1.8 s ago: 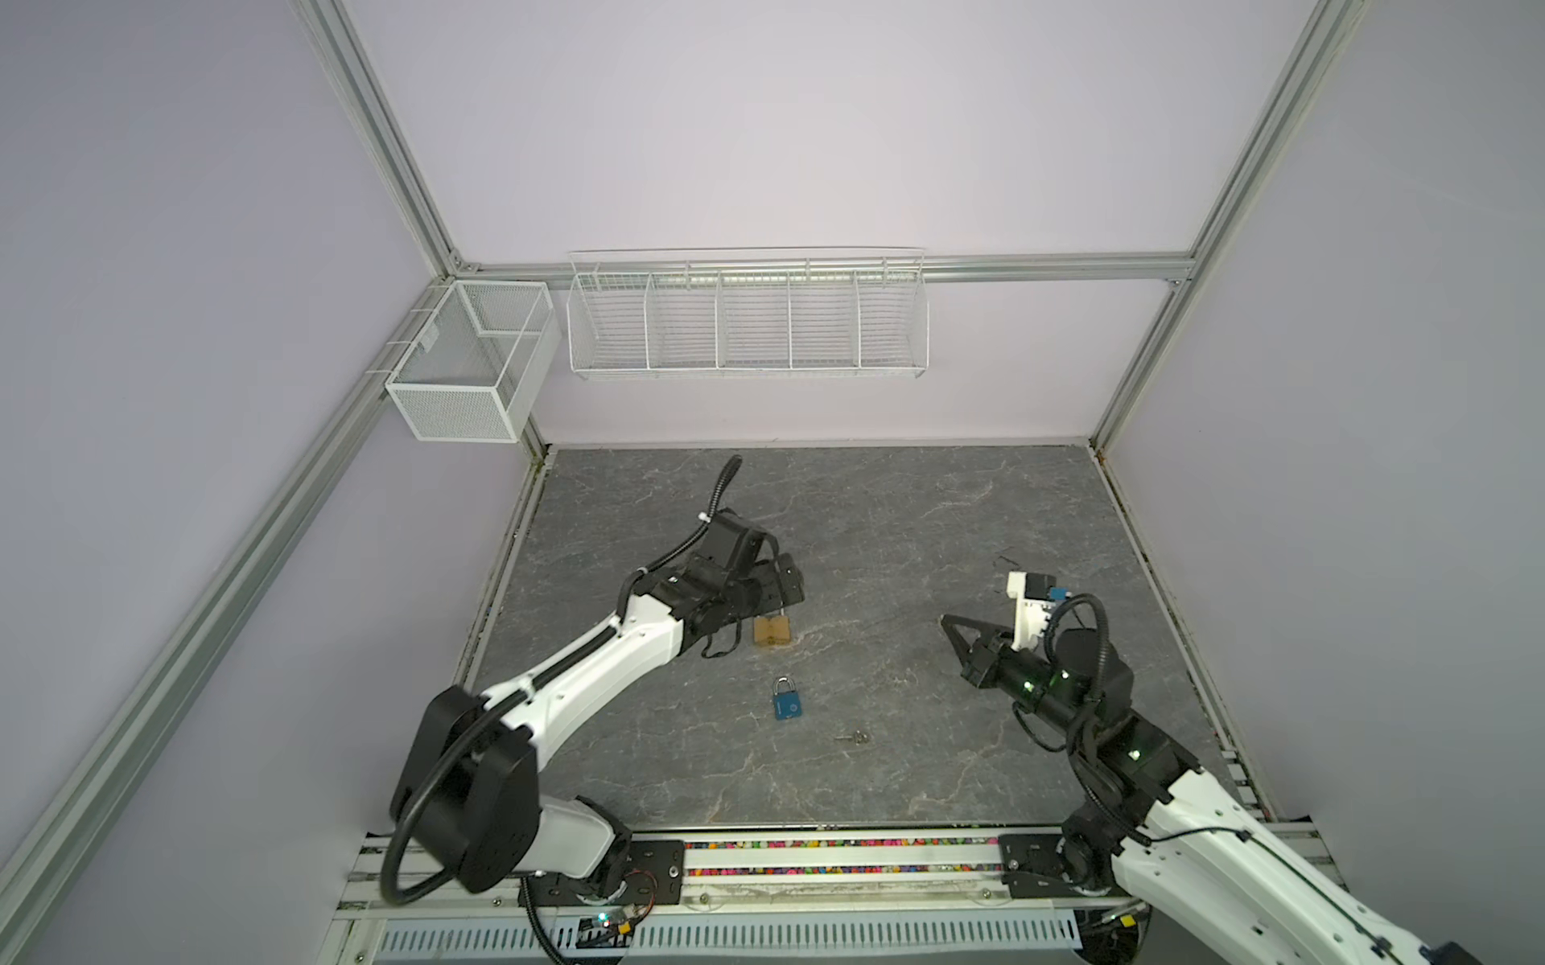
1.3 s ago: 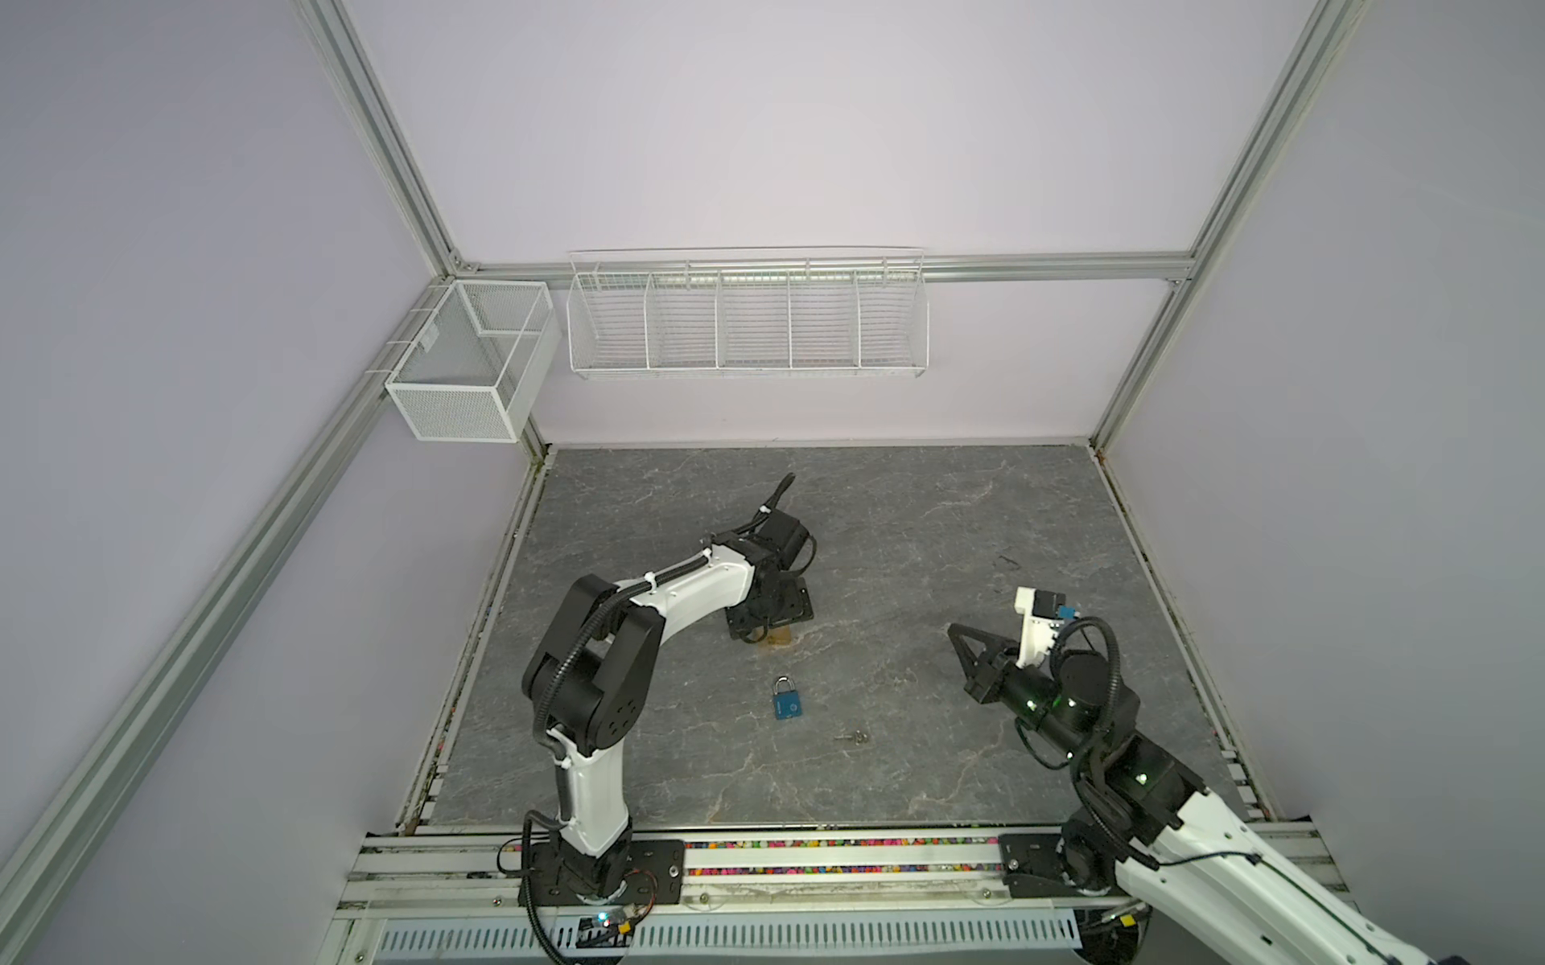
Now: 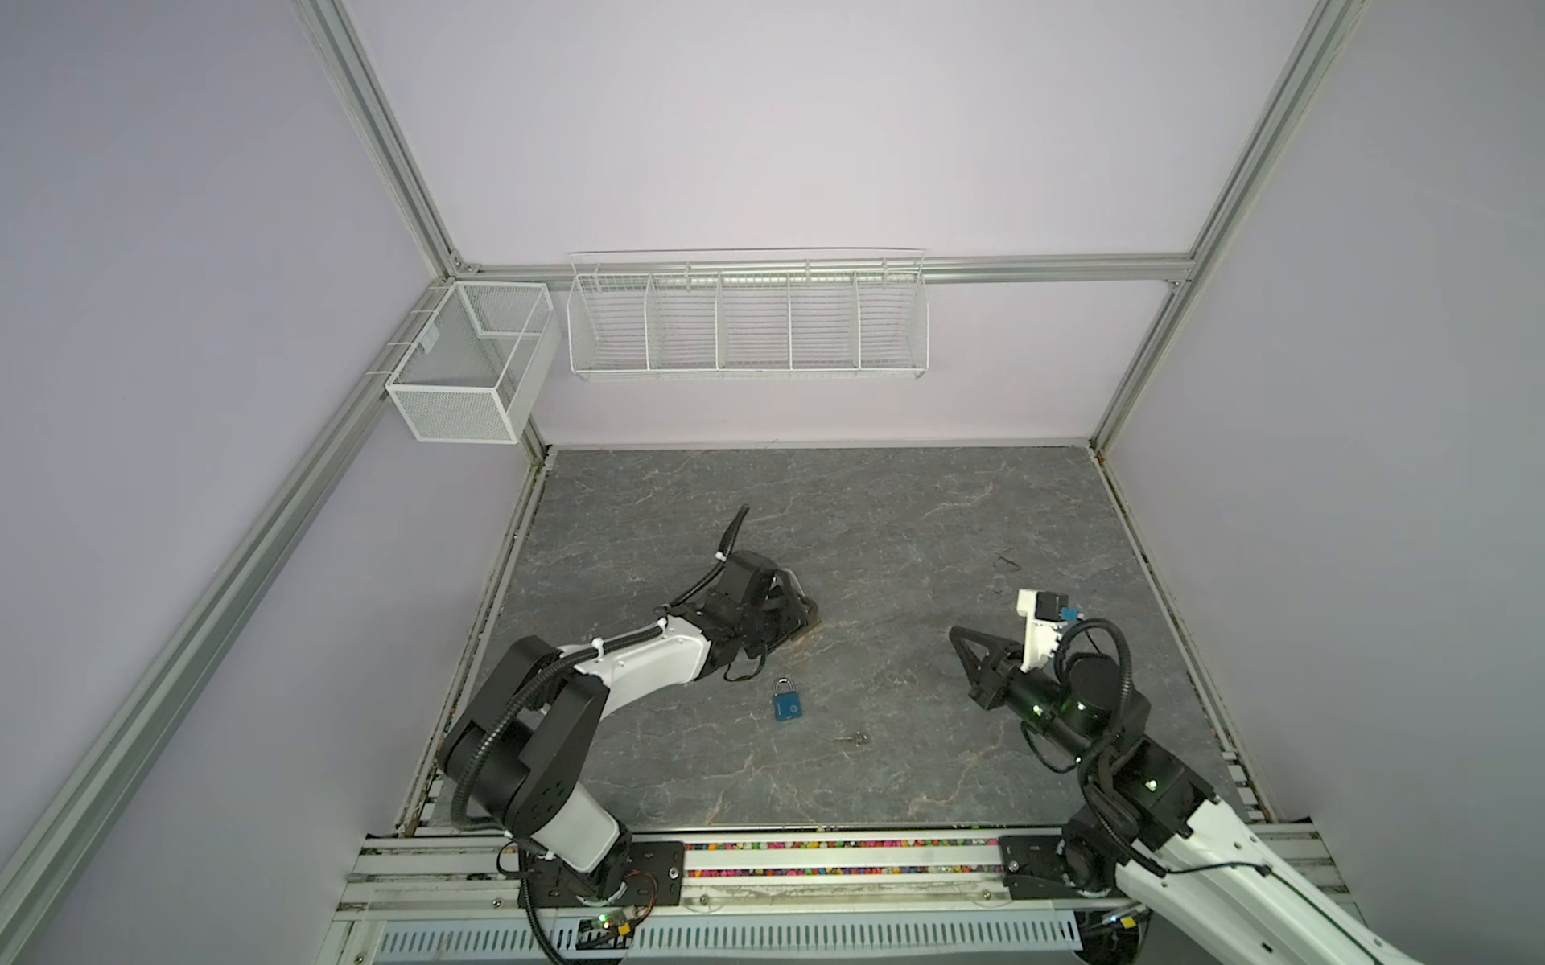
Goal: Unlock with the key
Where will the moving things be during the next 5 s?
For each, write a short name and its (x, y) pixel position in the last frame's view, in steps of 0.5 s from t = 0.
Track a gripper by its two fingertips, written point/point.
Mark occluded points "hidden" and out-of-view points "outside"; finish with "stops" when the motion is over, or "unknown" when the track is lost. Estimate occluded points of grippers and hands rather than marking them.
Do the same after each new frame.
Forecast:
brass padlock: (792, 615) (779, 625) (766, 634) (753, 644) (763, 645) (773, 646) hidden (830, 567) (809, 536) (814, 536) hidden
small silver key: (951, 627) (954, 627) (958, 627) (961, 627) (962, 628) (963, 629) (954, 620) (913, 606) (879, 586) (879, 562) (937, 618)
robot's left gripper: (790, 626)/(812, 609) (827, 564)/(833, 544) (783, 613)/(813, 602) (727, 644)/(755, 654) (737, 641)/(764, 652) (758, 650)/(789, 655) (783, 619)/(813, 609) (834, 596)/(842, 573) (820, 548)/(810, 527) (825, 553)/(819, 531) (766, 648)/(798, 640)
robot's right gripper: (951, 631)/(953, 631) (935, 620)/(937, 619) (954, 624)/(956, 623) (964, 632)/(965, 632) (964, 634)/(966, 633) (964, 634)/(966, 633) (954, 629)/(956, 629) (918, 609)/(920, 607) (882, 590)/(884, 589) (885, 567)/(887, 565) (939, 619)/(941, 618)

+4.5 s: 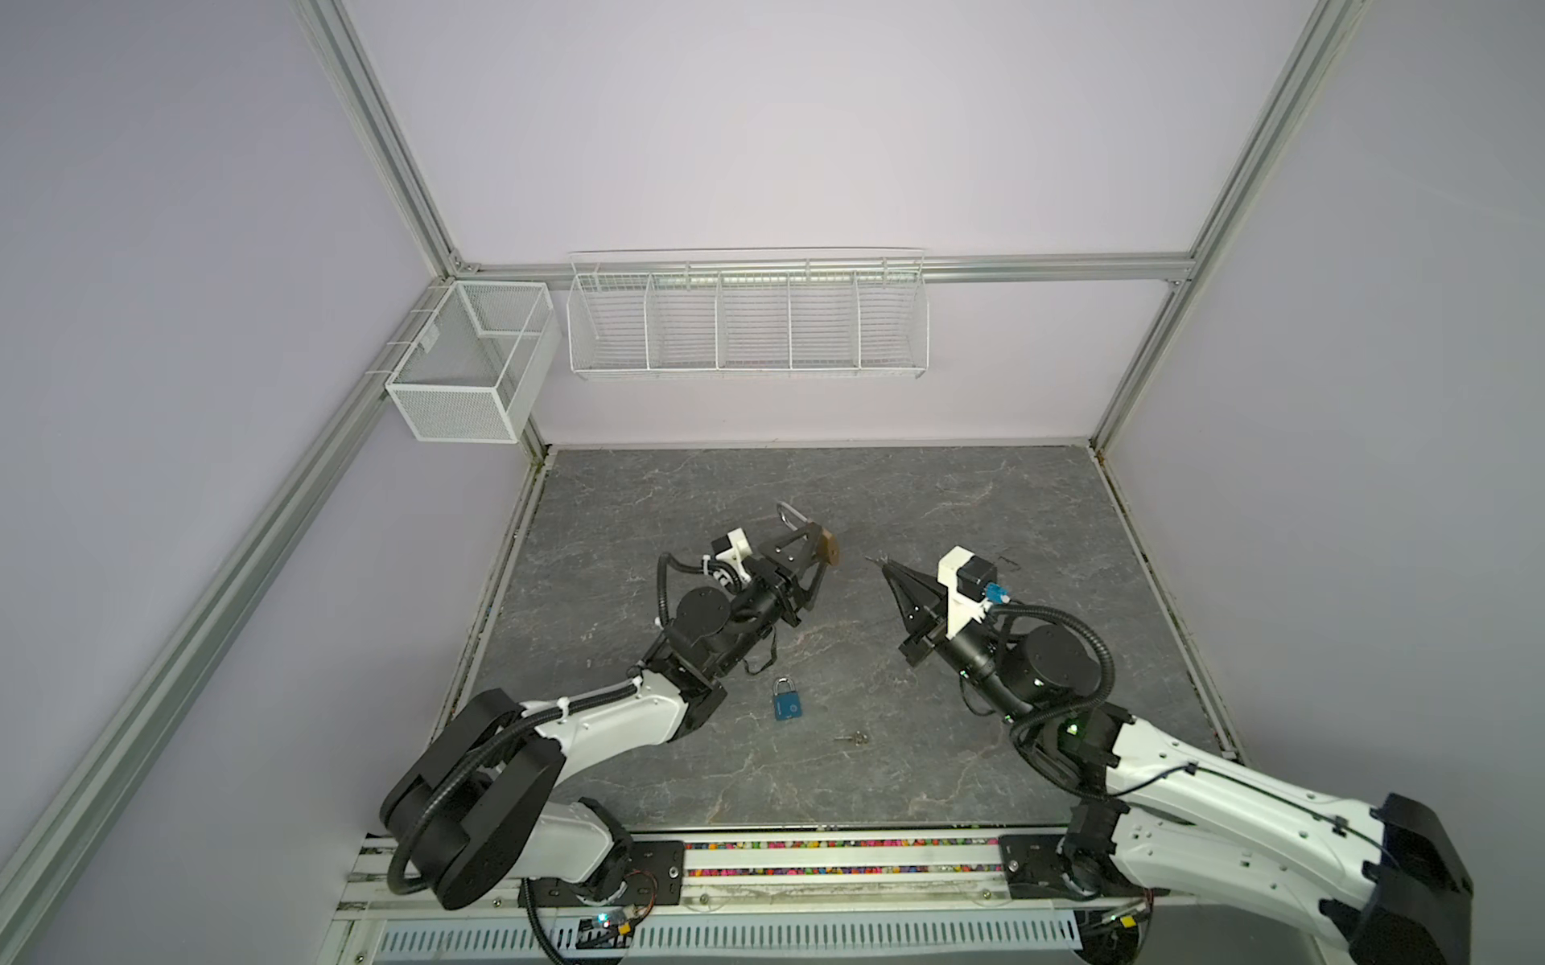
brass padlock: (814, 536) hidden (778, 651) (782, 625) hidden hidden (782, 625) stops
small silver key: (879, 562) (937, 618) (932, 635) (936, 629) (930, 609) (916, 592) (908, 580) (910, 576) (899, 565) (882, 609) (875, 636)
robot's left gripper: (825, 553)/(819, 531) (766, 647)/(798, 640) (757, 664)/(788, 659) (757, 640)/(813, 625) (803, 611)/(839, 606) (878, 590)/(884, 586) (892, 578)/(894, 575) (896, 576)/(897, 575) (875, 564)/(876, 564) (875, 599)/(876, 599) (863, 629)/(865, 628)
robot's right gripper: (885, 567)/(887, 565) (939, 619)/(941, 618) (934, 636)/(935, 635) (939, 639)/(941, 638) (922, 606)/(924, 606) (908, 588)/(908, 588) (912, 580)/(913, 580) (915, 575)/(916, 575) (939, 600)/(975, 592) (896, 664)/(932, 620) (868, 665)/(886, 635)

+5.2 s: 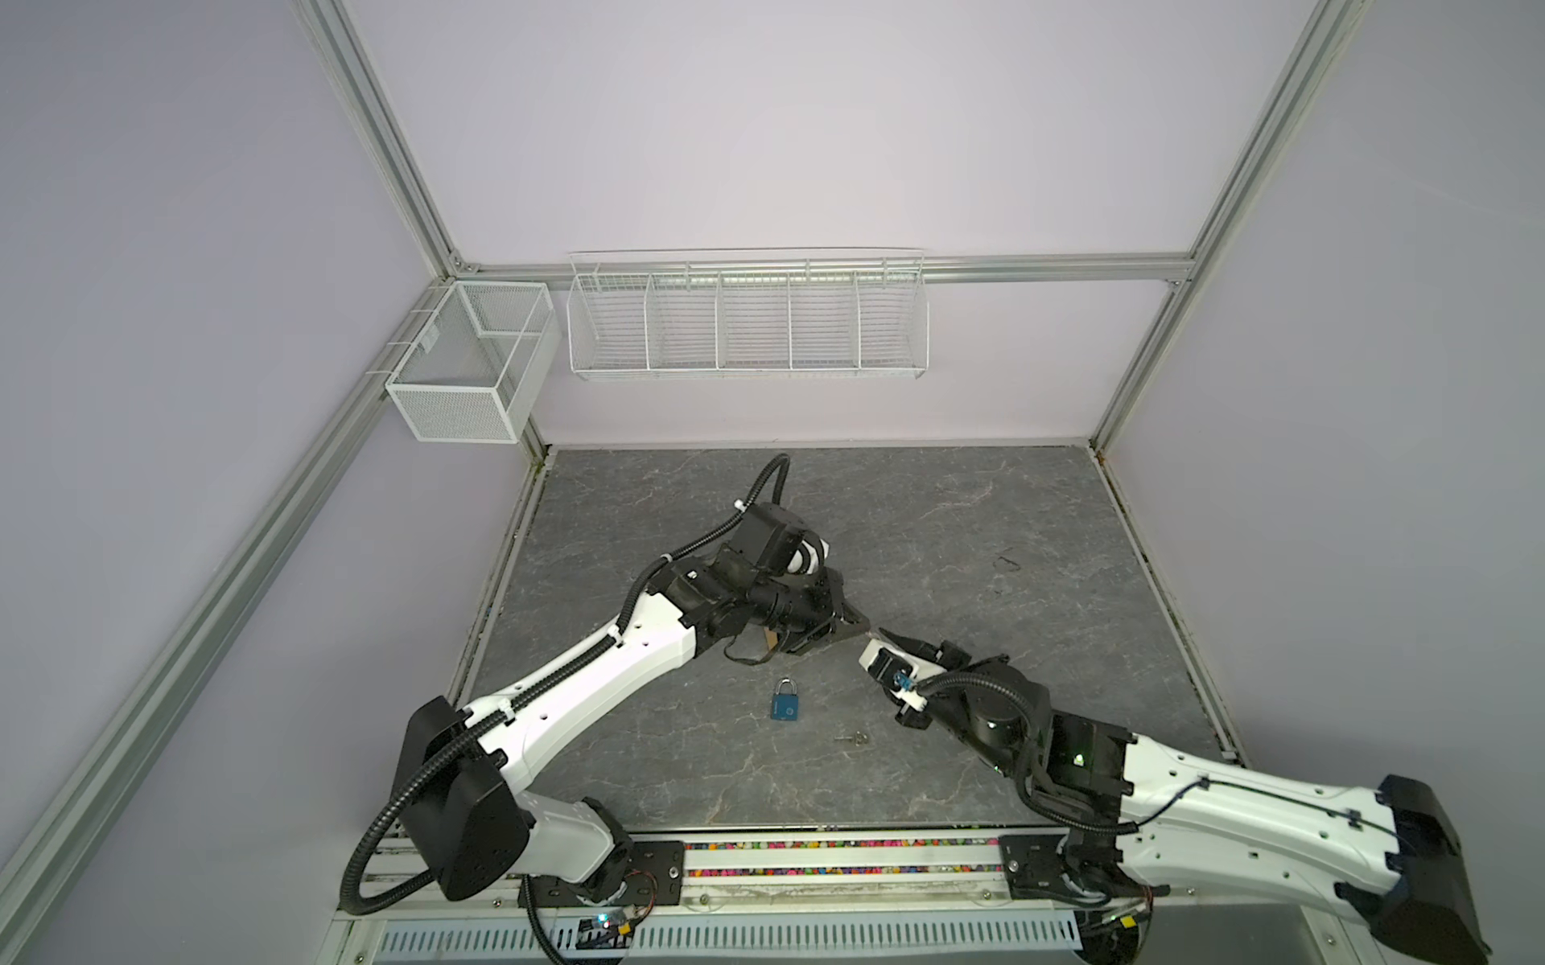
small silver key: (874, 632) (867, 625) (867, 622) (865, 621) (863, 620) (880, 615) (898, 632) (877, 680) (886, 672) stops
robot's left gripper: (865, 627)/(866, 626) (862, 624)/(863, 623) (862, 620)/(863, 620) (859, 619)/(860, 618) (857, 616)/(857, 614) (834, 619)/(865, 574) (742, 601)/(799, 580) (757, 633)/(808, 621) (762, 641)/(806, 631) (777, 636)/(806, 628) (815, 580)/(817, 580)
robot's right gripper: (868, 650)/(881, 630) (865, 638)/(874, 625) (867, 634)/(876, 621) (863, 631)/(868, 623) (866, 628)/(870, 622) (869, 628)/(871, 625) (899, 634)/(901, 632) (873, 686)/(874, 686) (889, 681)/(890, 681) (891, 685)/(892, 685) (889, 671)/(890, 671)

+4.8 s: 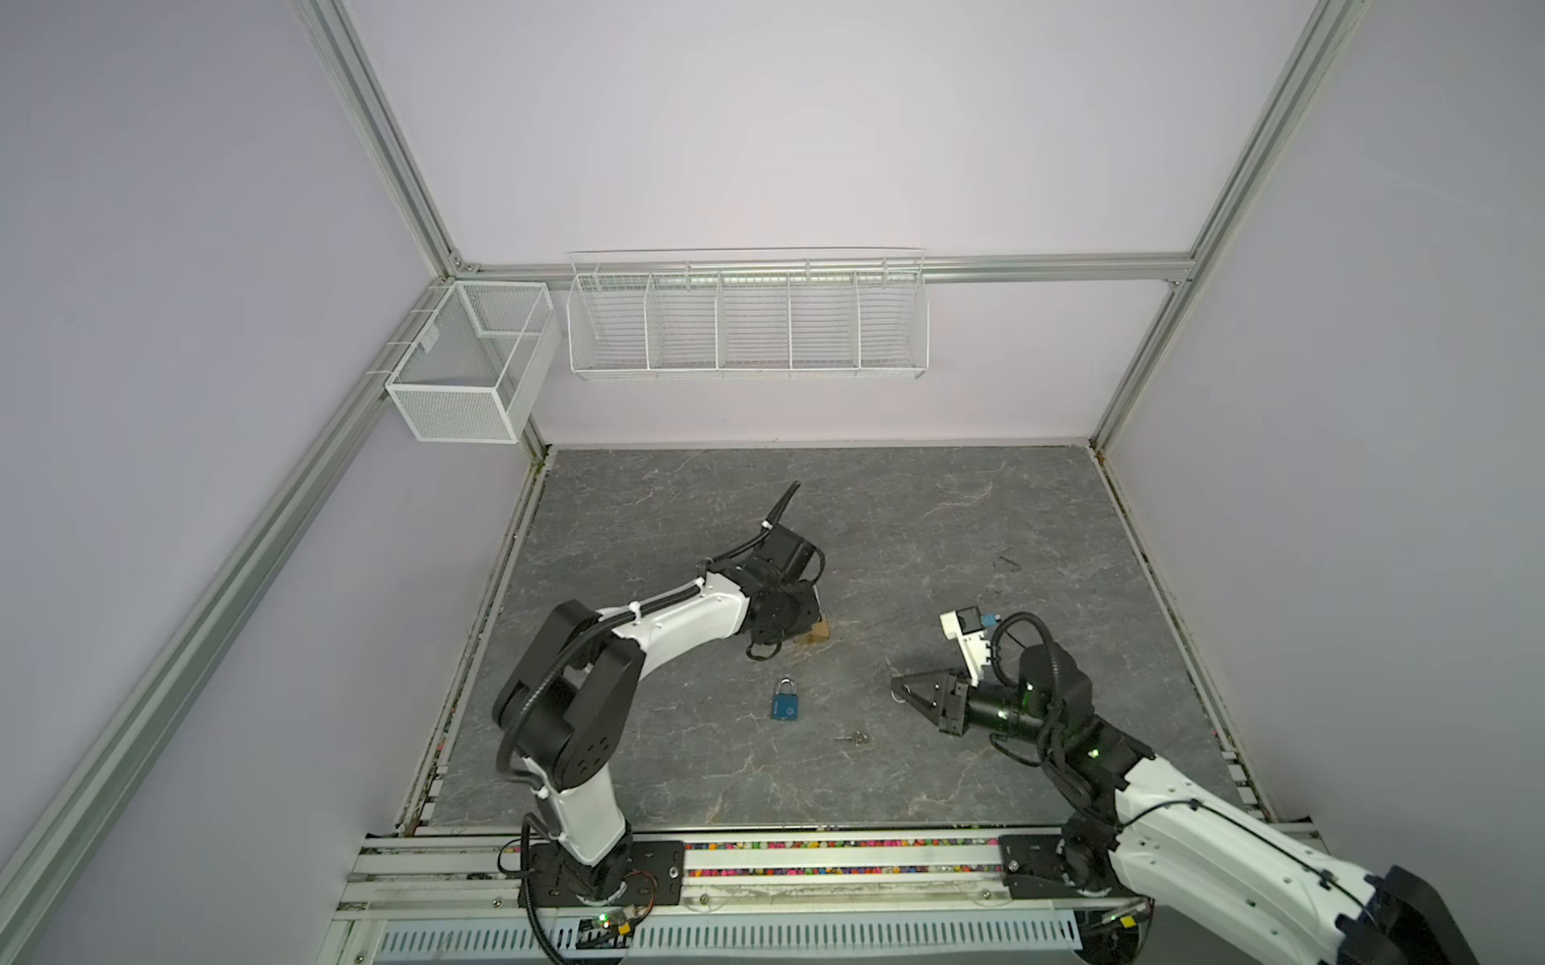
brass padlock: (806, 622) hidden hidden hidden (811, 613) (810, 614) (811, 617) (809, 618) (813, 612) (821, 589) (822, 591)
small silver key: (891, 673) (899, 669) (906, 666) (912, 670) (928, 674) (933, 679) (937, 683) (941, 683) (934, 681) (908, 661) (885, 649)
robot's left gripper: (801, 623)/(807, 621) (796, 619)/(830, 609) (799, 630)/(837, 625) (793, 631)/(835, 625) (809, 601)/(846, 579) (800, 628)/(835, 602) (796, 632)/(829, 608) (799, 633)/(829, 610) (805, 629)/(827, 611) (809, 589)/(835, 571) (809, 626)/(828, 607)
robot's right gripper: (892, 684)/(893, 683) (893, 671)/(894, 670) (911, 682)/(912, 681) (914, 687)/(915, 685) (931, 691)/(932, 689) (939, 699)/(939, 698) (939, 700)/(940, 699) (941, 701)/(942, 700) (939, 702)/(940, 700) (910, 667)/(912, 666) (871, 657)/(873, 656)

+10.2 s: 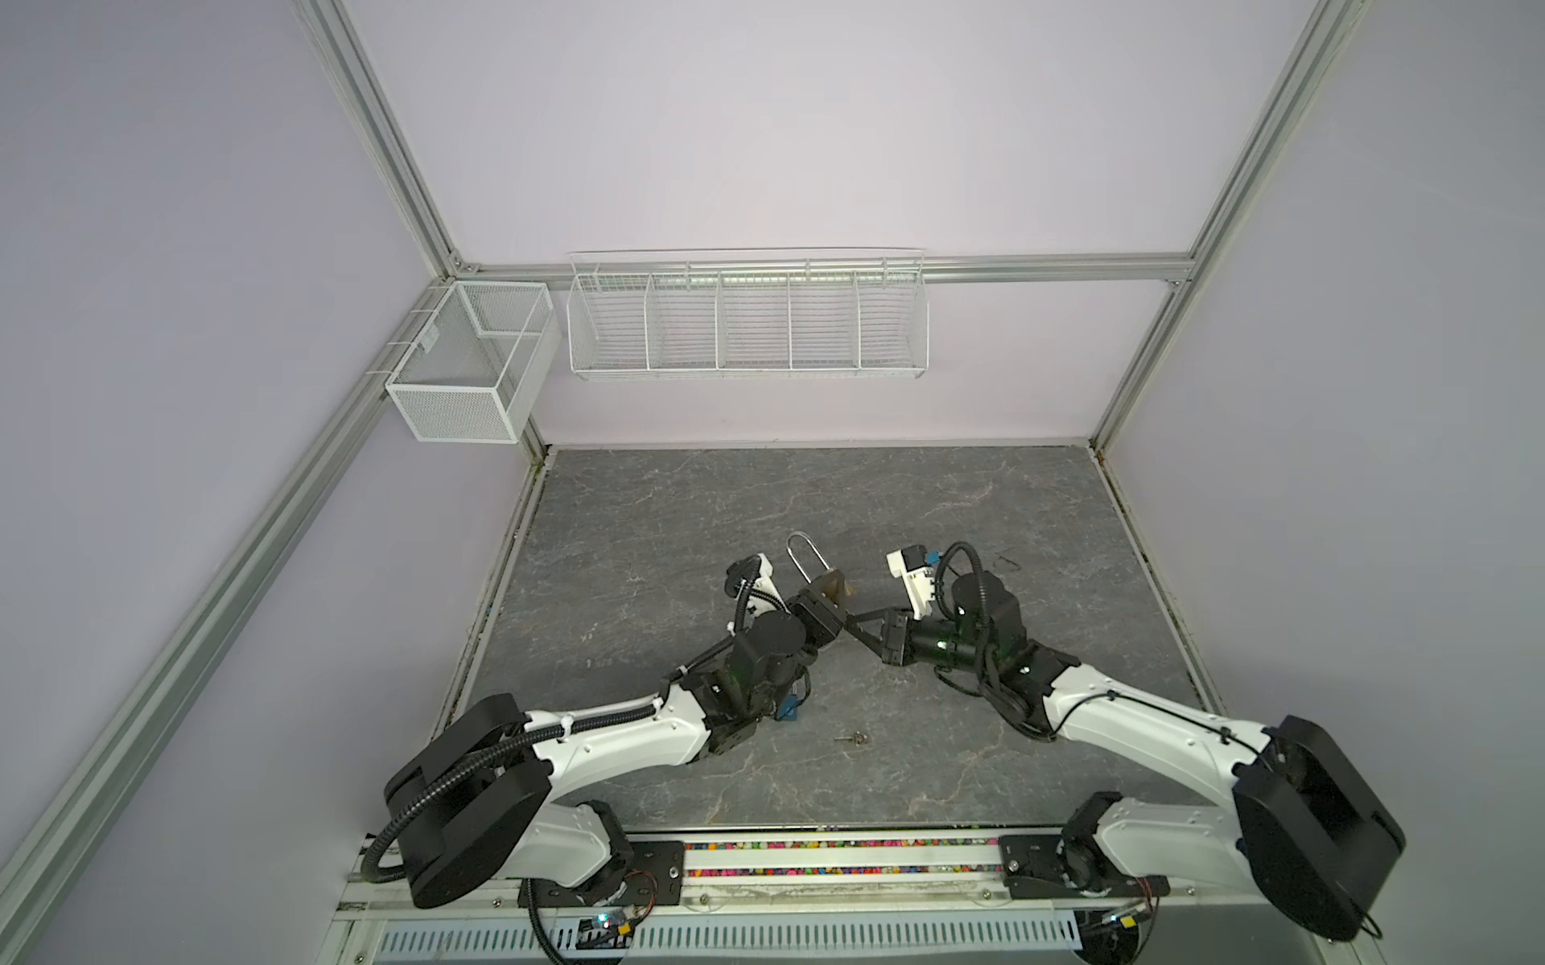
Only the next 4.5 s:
robot's left gripper: (815, 589)/(835, 575) (809, 585)/(830, 571) (793, 577)/(809, 559) (804, 580)/(819, 561) stops

